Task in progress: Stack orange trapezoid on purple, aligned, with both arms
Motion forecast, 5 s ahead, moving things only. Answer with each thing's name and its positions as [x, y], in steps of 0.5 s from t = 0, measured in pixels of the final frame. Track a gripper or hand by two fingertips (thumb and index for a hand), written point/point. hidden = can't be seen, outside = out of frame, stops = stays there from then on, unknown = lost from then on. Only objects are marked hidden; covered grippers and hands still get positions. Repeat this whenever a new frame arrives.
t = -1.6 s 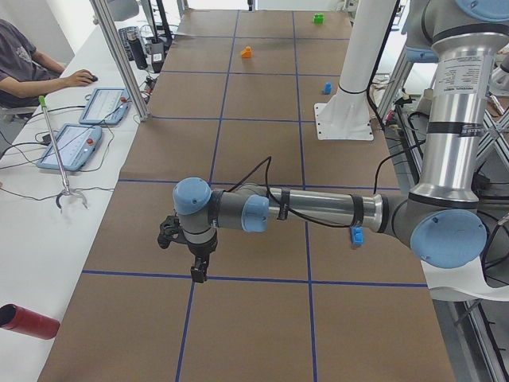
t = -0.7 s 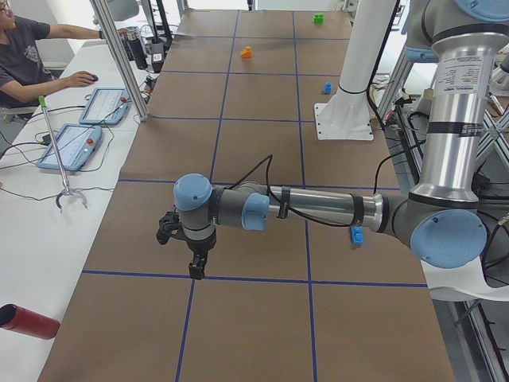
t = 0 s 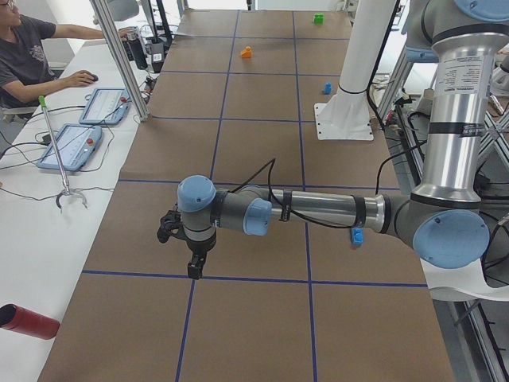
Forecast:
purple trapezoid block: hidden hidden [236, 216] [236, 216] [236, 216] [234, 200] [231, 182] [243, 136] [248, 126] [254, 115] [255, 116]
human hand on the left: [127, 36]/[134, 30] [118, 42]/[124, 40] [109, 47]/[115, 50] [105, 50]/[111, 54] [105, 50]/[111, 54] [105, 50]/[111, 54] [105, 50]/[111, 54] outside outside outside outside
robot's left gripper: [199, 275]/[209, 248] [203, 258]/[214, 234] [219, 232]/[226, 211] [233, 221]/[238, 201] [239, 222]/[243, 206] [241, 211]/[243, 204] [239, 162]/[241, 155] [250, 123]/[251, 118] [256, 117]/[257, 112] stops

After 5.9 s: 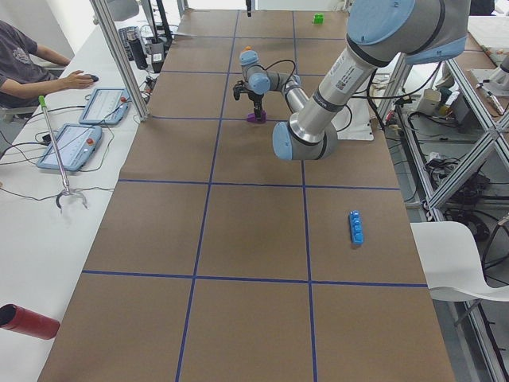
orange trapezoid block: [247, 53] [247, 53] [247, 53] [247, 53] [247, 53] [245, 55] [243, 61] [240, 67] [240, 75] [247, 86] [254, 98]
robot's left gripper: [259, 120]/[260, 110] [246, 116]/[246, 104] [242, 115]/[242, 103] [242, 116]/[242, 103] [242, 116]/[242, 103] [242, 116]/[242, 103] [235, 120]/[237, 107] [225, 144]/[229, 129] [217, 170]/[223, 154] [216, 178]/[223, 161] [217, 178]/[224, 161]
robot's right gripper: [250, 18]/[249, 12] [250, 36]/[250, 29] [251, 47]/[250, 40] [251, 52]/[249, 45] [249, 56]/[248, 48] [250, 56]/[249, 52] [247, 54]/[246, 51] [240, 61]/[240, 58] [247, 84]/[247, 81] [255, 100]/[256, 97] [262, 106]/[262, 102]

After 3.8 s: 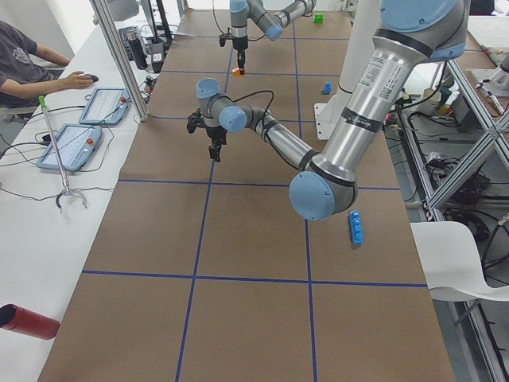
orange trapezoid block: [238, 71] [245, 82] [252, 94] [257, 103] [259, 106] [260, 107] stops
robot's left gripper: [218, 162]/[224, 146] [216, 177]/[223, 160] stops
robot's right gripper: [243, 76]/[244, 73] [253, 96]/[254, 93] [260, 105]/[261, 101] [262, 108]/[262, 104] [263, 110]/[264, 107] [264, 111]/[265, 107] stops

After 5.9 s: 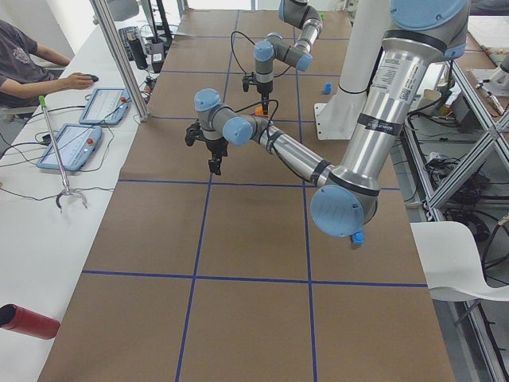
robot's left gripper: [219, 174]/[225, 157] [219, 174]/[225, 157] [218, 173]/[225, 156] [212, 183]/[219, 164] [202, 220]/[213, 199] [194, 254]/[206, 230] [198, 259]/[208, 233] stops
robot's right gripper: [266, 115]/[266, 111] [265, 115]/[265, 104] [257, 92]/[260, 82] [247, 59]/[250, 49] [242, 28]/[243, 20] [242, 16]/[242, 9] [244, 16]/[243, 9] stops

